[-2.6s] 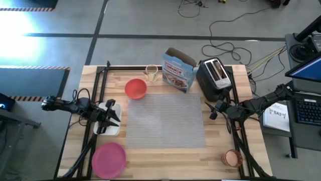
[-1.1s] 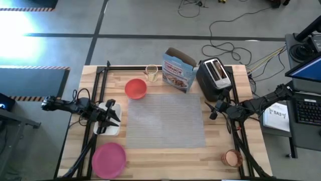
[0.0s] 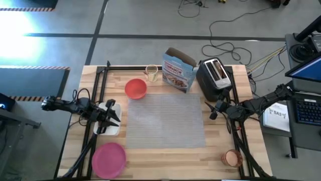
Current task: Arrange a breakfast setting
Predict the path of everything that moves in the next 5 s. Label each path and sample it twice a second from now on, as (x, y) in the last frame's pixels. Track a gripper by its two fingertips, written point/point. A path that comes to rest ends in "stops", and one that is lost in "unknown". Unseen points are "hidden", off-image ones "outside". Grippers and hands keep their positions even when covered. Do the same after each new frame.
robot's left gripper: (120, 122)/(119, 126) (120, 122)/(118, 126) (118, 88)/(119, 91) (121, 90)/(121, 92) (126, 91)/(127, 96) (130, 92)/(133, 100) (132, 92)/(137, 101) (132, 91)/(138, 100) (131, 90)/(137, 98) (129, 97)/(134, 106) (134, 98)/(135, 108)

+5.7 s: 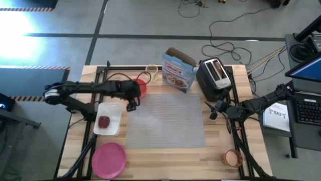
red bowl: (135, 89) (135, 89) (134, 88) (138, 89) (154, 100) (168, 111) (175, 118) (176, 120) (176, 121) stops
robot's left gripper: (135, 93)/(136, 102) (134, 93)/(136, 99) (135, 97)/(136, 99) (140, 98)/(140, 98) (155, 114)/(155, 114) (168, 123)/(168, 123) (171, 131)/(171, 131) (171, 132)/(171, 133) (174, 127)/(173, 132) (171, 117)/(169, 123) (163, 100)/(162, 107)

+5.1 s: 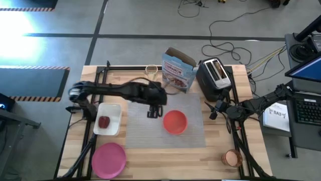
robot's left gripper: (161, 97)/(160, 104) (157, 72)/(159, 79) (152, 60)/(156, 68) (157, 57)/(158, 64) (162, 55)/(162, 62) (163, 59)/(160, 66) (164, 56)/(161, 64) (170, 58)/(166, 63) (168, 62)/(165, 65) (165, 56)/(162, 59) (168, 58)/(162, 66)

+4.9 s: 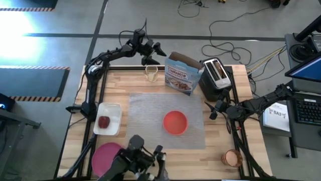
blue cereal box: (183, 73) (183, 73) (183, 73) (182, 74) (181, 76) (181, 66) (170, 61) (154, 62) (148, 64) (142, 65) (135, 66)
robot's left gripper: (166, 57)/(160, 65) (173, 60)/(168, 69) (176, 64)/(171, 73) (176, 67)/(171, 74) (175, 69)/(172, 71) (174, 60)/(174, 60) (164, 51)/(164, 51) (146, 54)/(146, 54) (131, 60)/(131, 60) (133, 59)/(133, 59) (128, 60)/(128, 60)

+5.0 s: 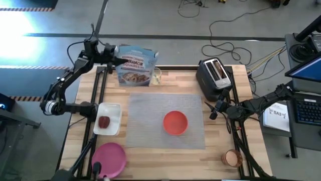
blue cereal box: (135, 66) (120, 63) (117, 57) (119, 54) (119, 54) (117, 56) (114, 61) (110, 65) (107, 66) (105, 68) (104, 69)
robot's left gripper: (128, 60)/(128, 60) (115, 57)/(115, 57) (112, 53)/(112, 53) (113, 50)/(113, 50) (115, 51)/(115, 51) (113, 59)/(113, 59) (112, 66)/(112, 66) (107, 71)/(107, 71) (104, 74)/(104, 74) (99, 76)/(99, 76) (101, 77)/(101, 77)

